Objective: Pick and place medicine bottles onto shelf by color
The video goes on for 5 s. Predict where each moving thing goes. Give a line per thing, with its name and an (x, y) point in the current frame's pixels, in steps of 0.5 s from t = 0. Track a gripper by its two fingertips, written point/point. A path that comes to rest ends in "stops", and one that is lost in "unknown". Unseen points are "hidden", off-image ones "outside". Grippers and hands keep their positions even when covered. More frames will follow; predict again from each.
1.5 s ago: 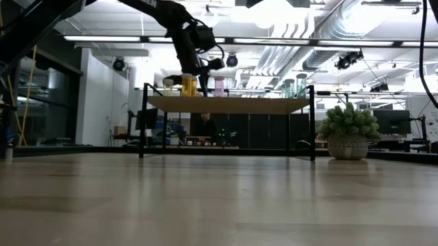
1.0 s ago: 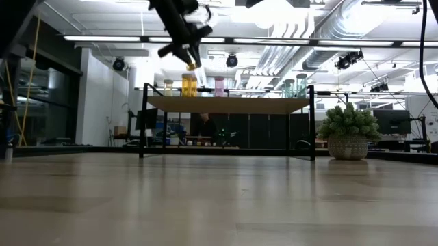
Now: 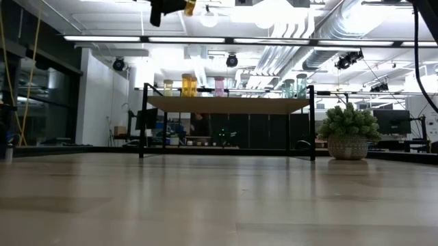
small amber medicine bottle: (190, 6) (190, 6) (190, 5) (192, 5) (192, 5) (192, 5) (194, 8) (193, 36) (196, 70) (198, 86) (198, 88)
robot's left gripper: (193, 5)/outside outside outside outside outside outside (191, 4)/outside (158, 0)/outside outside stops
robot's right gripper: outside outside outside outside outside outside outside/(197, 0) (194, 14)/(197, 18) (190, 66)/(194, 69) (194, 76)/(199, 78) (194, 82)/(199, 84)

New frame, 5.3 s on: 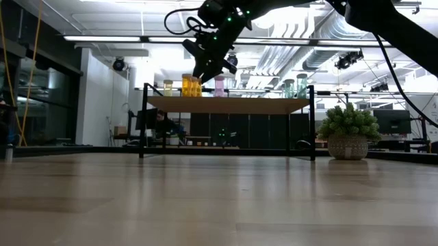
robot's right gripper: (194, 81)/(199, 83) (192, 86)/(197, 88) (192, 87)/(198, 89) (188, 85)/(202, 90) (187, 73)/(201, 80) (194, 45)/(206, 54) (209, 1)/(217, 21) outside outside outside outside/(245, 1)

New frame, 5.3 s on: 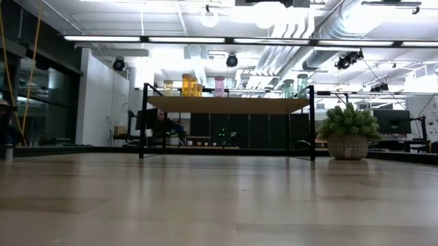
pale yellow medicine bottle: hidden hidden hidden hidden hidden hidden (145, 33) (155, 57) (164, 81) (166, 86) (166, 86)
robot's left gripper: outside outside outside outside outside (23, 13)/outside (150, 37)/(149, 33) (164, 74)/(166, 72) (166, 84)/(168, 83) (165, 86)/(168, 85) (161, 79)/(165, 76)

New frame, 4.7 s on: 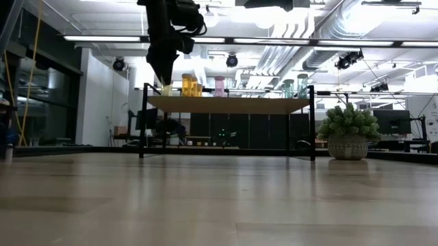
robot's left gripper: (165, 86)/(168, 85) (161, 66)/(166, 60) outside outside outside outside outside outside stops
robot's right gripper: outside/(245, 7) outside/(245, 7) outside/(245, 7) outside/(243, 4) outside outside outside outside outside outside outside

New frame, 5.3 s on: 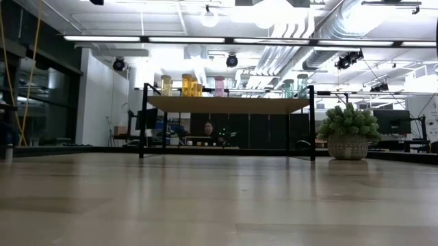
pale yellow medicine bottle: hidden (272, 4) (232, 19) (203, 21) (196, 19) (195, 19) (197, 40) (214, 131) (256, 153) (251, 159) (253, 159)
robot's left gripper: outside outside outside (184, 23)/(181, 4) (195, 26)/(192, 7) (195, 25)/(193, 11) (195, 23)/(194, 15) (193, 24)/(192, 18) (186, 35)/(184, 29) (187, 35)/(188, 26) outside
robot's right gripper: outside outside (233, 13)/(237, 24) (202, 17)/(205, 27) (200, 14)/(202, 23) (200, 15)/(202, 24) (200, 15)/(201, 23) (203, 8)/(205, 27) (281, 64)/(277, 81) (284, 104)/(271, 111) (272, 153)/(253, 150)

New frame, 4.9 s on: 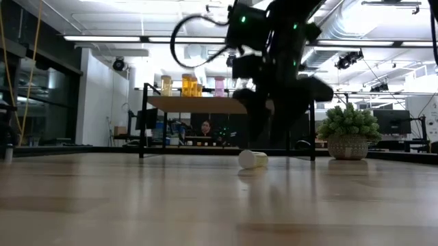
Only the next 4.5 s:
pale yellow medicine bottle: (253, 159) (253, 159) (251, 159) (228, 117) (191, 55) (176, 24) (174, 11) (173, 1) stops
robot's right gripper: (272, 145)/(254, 142) (270, 169)/(249, 164) (269, 169)/(262, 168) (252, 135)/(249, 139) (186, 56)/(189, 65) (169, 15)/(173, 23) outside/(171, 7) outside/(171, 7) outside/(171, 5) outside/(170, 1)

